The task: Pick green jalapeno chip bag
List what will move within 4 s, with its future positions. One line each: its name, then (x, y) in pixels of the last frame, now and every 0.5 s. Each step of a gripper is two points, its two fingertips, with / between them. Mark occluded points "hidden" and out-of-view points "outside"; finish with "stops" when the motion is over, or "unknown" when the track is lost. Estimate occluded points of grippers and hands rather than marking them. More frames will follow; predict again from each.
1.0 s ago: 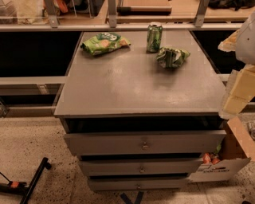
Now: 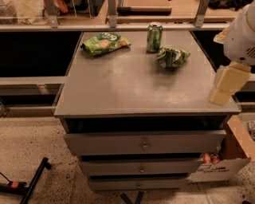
dark green jalapeno chip bag: (173, 57) (173, 57) (173, 57) (173, 57) (173, 57) (172, 57) (172, 56) (174, 57) (175, 53)
robot gripper: (215, 104)/(215, 40) (191, 94)/(199, 33) (171, 82)/(182, 29) (165, 75)/(175, 30) (165, 73)/(174, 36) (167, 69)/(174, 43) (170, 60)/(173, 51) (174, 56)/(176, 50) (178, 49)/(180, 43)

